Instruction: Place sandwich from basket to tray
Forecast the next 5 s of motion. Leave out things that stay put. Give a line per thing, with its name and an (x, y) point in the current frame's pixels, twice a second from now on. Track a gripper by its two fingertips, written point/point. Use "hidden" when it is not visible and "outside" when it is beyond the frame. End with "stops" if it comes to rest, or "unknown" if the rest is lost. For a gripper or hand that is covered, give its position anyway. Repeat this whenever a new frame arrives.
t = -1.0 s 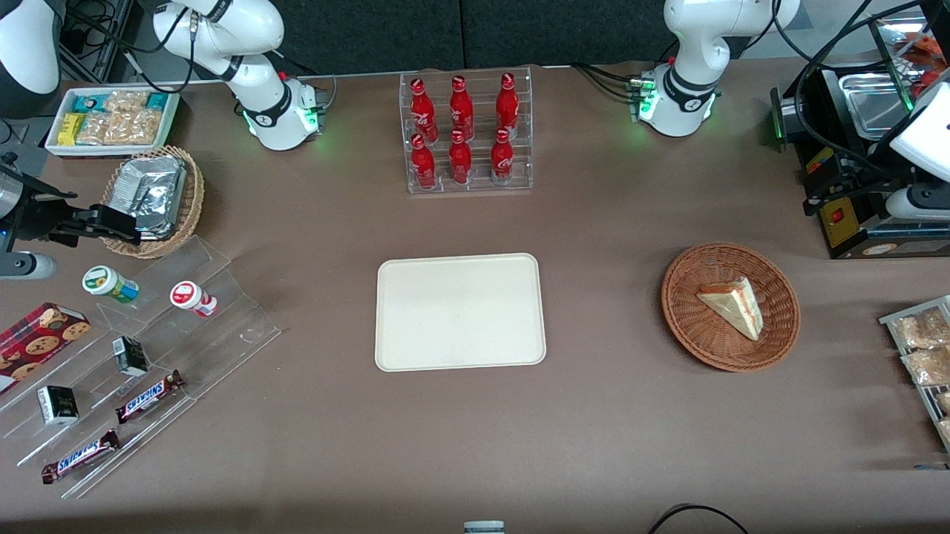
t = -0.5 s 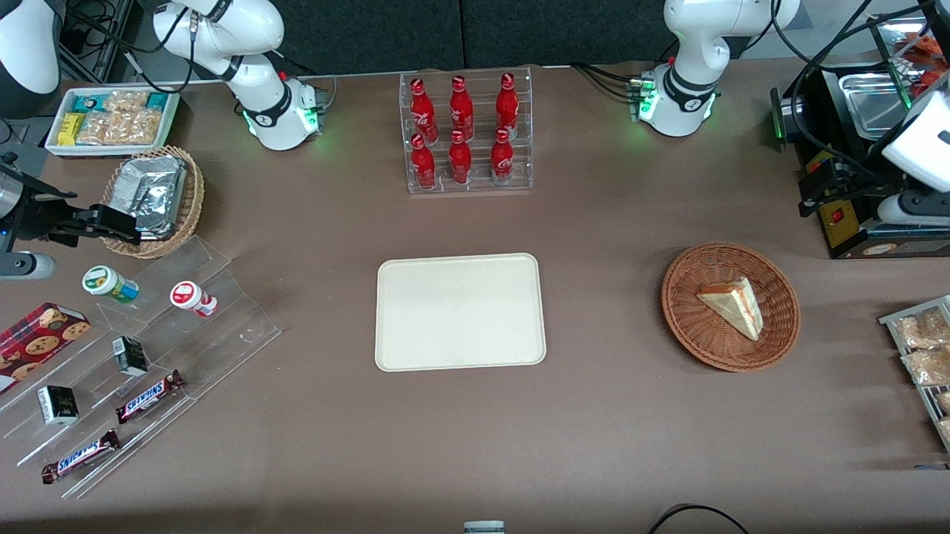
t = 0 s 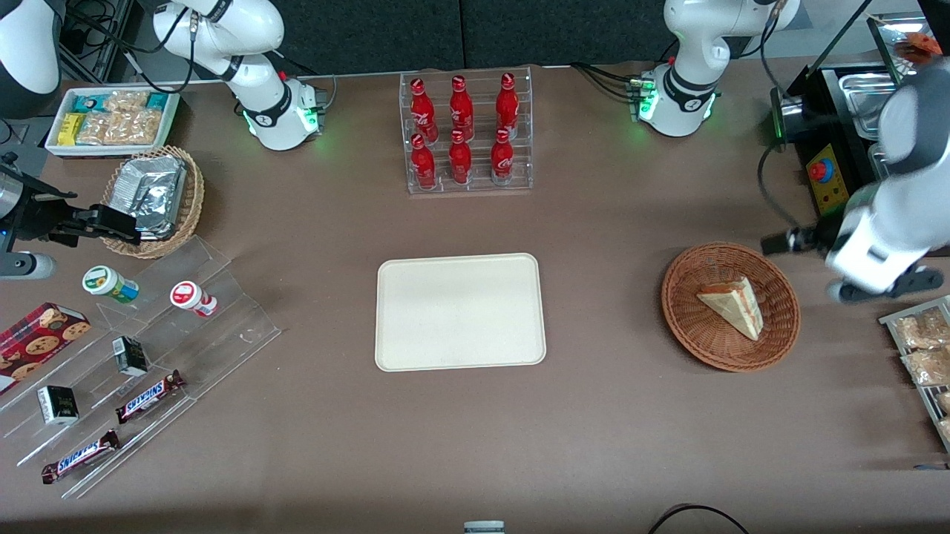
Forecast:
triangular sandwich: (735, 306) (735, 306) (735, 306) (735, 306) (735, 306) (735, 306) (733, 298) (638, 280) (530, 275) (473, 284) (471, 304)
gripper: (767, 250)/(820, 240) (741, 313)/(773, 282) (742, 311)/(767, 278) (736, 315)/(759, 282) (724, 312)/(748, 281) (727, 306)/(737, 294) (732, 293)/(740, 285) (636, 267)/(644, 263) (533, 252)/(543, 251) (473, 259)/(482, 259) (467, 291)/(475, 291)

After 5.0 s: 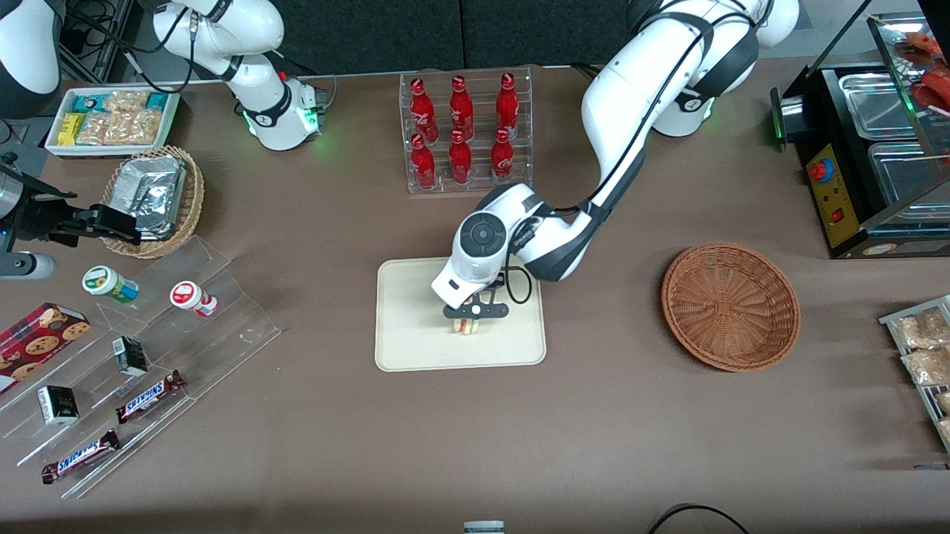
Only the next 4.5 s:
gripper: (465, 290)/(473, 290) (469, 294)/(477, 293) (463, 287)/(499, 283) (494, 266)/(540, 261) (599, 248)/(651, 245) (721, 231)/(776, 231) (781, 205)/(842, 204) (794, 186)/(857, 186) (797, 180)/(860, 179) (796, 178)/(859, 177)

